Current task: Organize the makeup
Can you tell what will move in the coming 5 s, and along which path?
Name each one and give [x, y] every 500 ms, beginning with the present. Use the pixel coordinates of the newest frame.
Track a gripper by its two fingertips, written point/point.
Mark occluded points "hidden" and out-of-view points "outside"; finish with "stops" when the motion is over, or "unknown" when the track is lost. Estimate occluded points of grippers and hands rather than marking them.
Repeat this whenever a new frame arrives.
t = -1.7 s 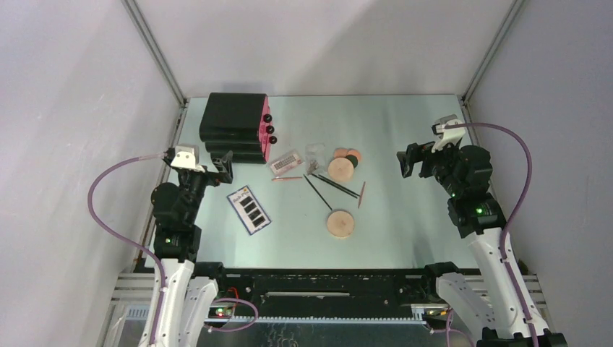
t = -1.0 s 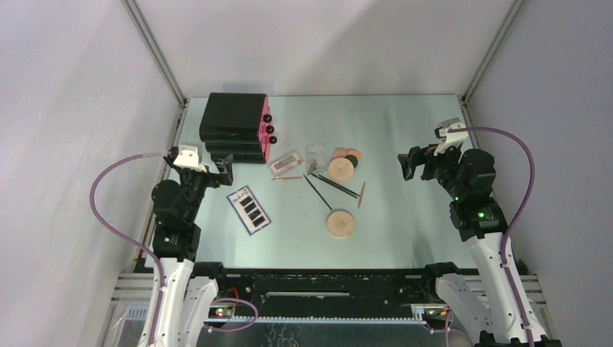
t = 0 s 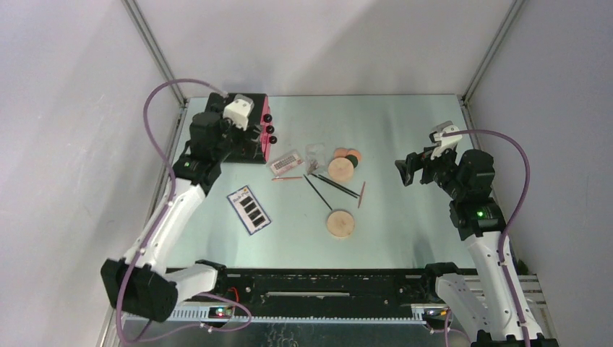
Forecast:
pink drawer with black knob: [242, 117] [242, 117] [242, 118] [240, 121] [238, 124] [236, 126] [234, 127] stops
robot's left gripper: [232, 125]/[258, 137] [242, 120]/[265, 131] [246, 120]/[262, 132] [241, 133]/[252, 144] [223, 153]/[234, 165] [237, 139]/[257, 159] [238, 127]/[255, 145] [229, 137]/[241, 152] [239, 138]/[255, 159] [256, 140]/[263, 158] [250, 138]/[256, 153]

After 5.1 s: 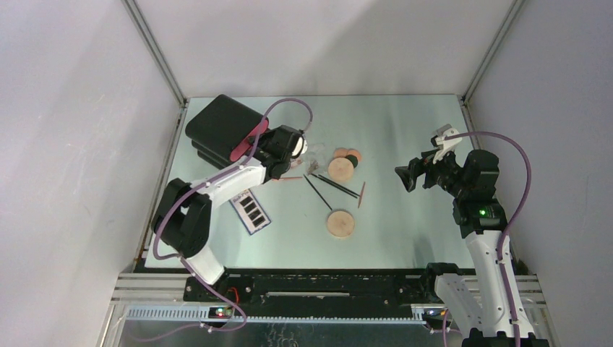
pink drawer with black knob: [232, 129] [233, 129] [239, 135] [246, 140] [251, 144] [255, 146] stops
robot's left gripper: [251, 137]/[256, 152] [253, 135]/[256, 146] [252, 138]/[254, 145] [261, 145]/[263, 152] [267, 155]/[270, 162] [272, 160]/[275, 166] [270, 158]/[273, 164] [271, 159]/[275, 165] [273, 156]/[286, 175] [270, 150]/[288, 173] [279, 160]/[294, 183]
robot's right gripper: [397, 167]/[421, 154] [397, 168]/[420, 155] [397, 168]/[420, 155] [397, 169]/[420, 155] [397, 169]/[420, 155] [397, 169]/[420, 155] [396, 169]/[420, 155] [396, 169]/[419, 155] [396, 170]/[419, 156] [396, 171]/[418, 157] [386, 178]/[406, 161]

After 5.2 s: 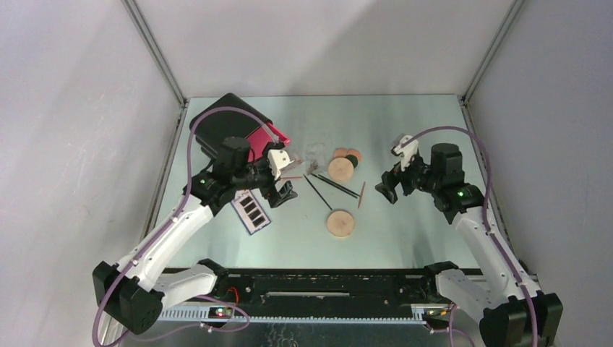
robot's left gripper: [286, 169]/[297, 194] [287, 171]/[295, 197] [270, 150]/[288, 174] [269, 153]/[286, 176] [267, 174]/[277, 200] [255, 189]/[266, 214] stops
robot's right gripper: [376, 186]/[393, 167] [357, 204]/[369, 182] [345, 211]/[353, 188] [343, 213]/[350, 191] [343, 216]/[349, 196] [340, 201]/[348, 184] [339, 195]/[344, 185] [348, 196]/[354, 187] [347, 197]/[351, 191] stops

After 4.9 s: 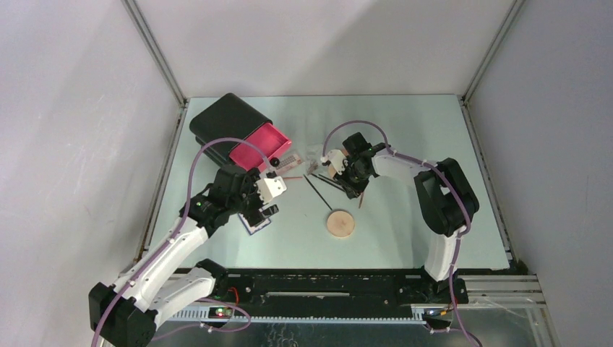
long black makeup brush: [334, 185] [330, 181] [330, 157] [332, 122] [327, 115] [318, 118] [296, 124] [268, 148] [256, 153] [254, 147] [255, 145]
robot's left gripper: [255, 187]/[267, 211] [256, 187]/[268, 211] [264, 175]/[277, 198] [291, 127]/[306, 141] [319, 114]/[327, 116] [332, 121]/[334, 121] [306, 127]/[306, 127] [262, 160]/[262, 160] [256, 163]/[256, 163] [250, 159]/[250, 159] [251, 157]/[253, 158]
robot's right gripper: [350, 197]/[353, 193] [350, 195]/[350, 195] [345, 181]/[345, 181] [344, 141]/[344, 141] [335, 138]/[335, 138] [333, 140]/[333, 140] [341, 146]/[346, 142] [350, 156]/[355, 149] stops

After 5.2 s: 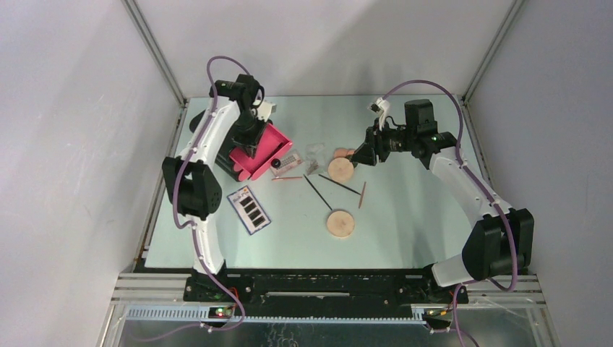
long black makeup brush: [256, 145] [262, 152] stops
robot's left gripper: [251, 156]/[254, 157] [254, 154]/[263, 156] [256, 153]/[265, 157] [258, 156]/[268, 160] [259, 161]/[266, 165] [261, 158]/[262, 159] [261, 166]/[261, 166] [264, 156]/[265, 156] [264, 154]/[264, 153] [258, 151]/[263, 151] [253, 147]/[267, 149]
robot's right gripper: [351, 158]/[355, 153] [351, 159]/[355, 153] [351, 159]/[356, 154] [351, 160]/[355, 154] [350, 160]/[355, 155] [350, 160]/[355, 155] [351, 159]/[357, 154] [352, 159]/[357, 153] [352, 159]/[357, 153] [351, 159]/[356, 154] [346, 172]/[352, 164]

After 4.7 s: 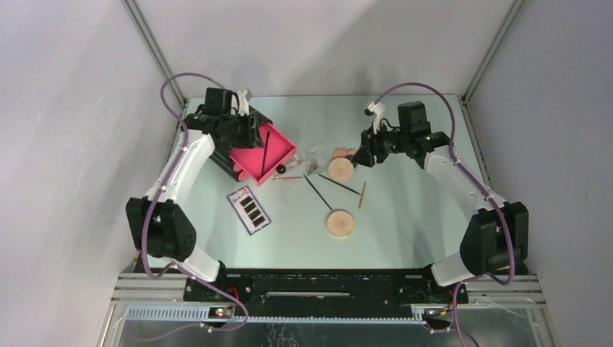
thin black makeup pencil: [339, 184] [339, 184] [339, 184] [339, 184] [333, 183] [330, 138] [324, 133] [319, 130] [291, 128] [266, 151] [274, 158]
robot's left gripper: [254, 146]/[264, 145] [248, 151]/[267, 157] [241, 144]/[263, 152] [240, 142]/[261, 151] [236, 140]/[261, 150] [261, 123]/[280, 132] [307, 118]/[316, 124] [324, 125]/[326, 126] [299, 125]/[299, 125] [269, 148]/[270, 148] [260, 147]/[270, 151]
robot's right gripper: [350, 161]/[356, 154] [346, 184]/[352, 176] [352, 195]/[357, 187] [352, 193]/[354, 190] [347, 191]/[347, 191] [342, 158]/[342, 158] [332, 141]/[332, 141] [326, 146]/[326, 146] [335, 155]/[339, 148] [342, 161]/[347, 152] [343, 162]/[348, 153]

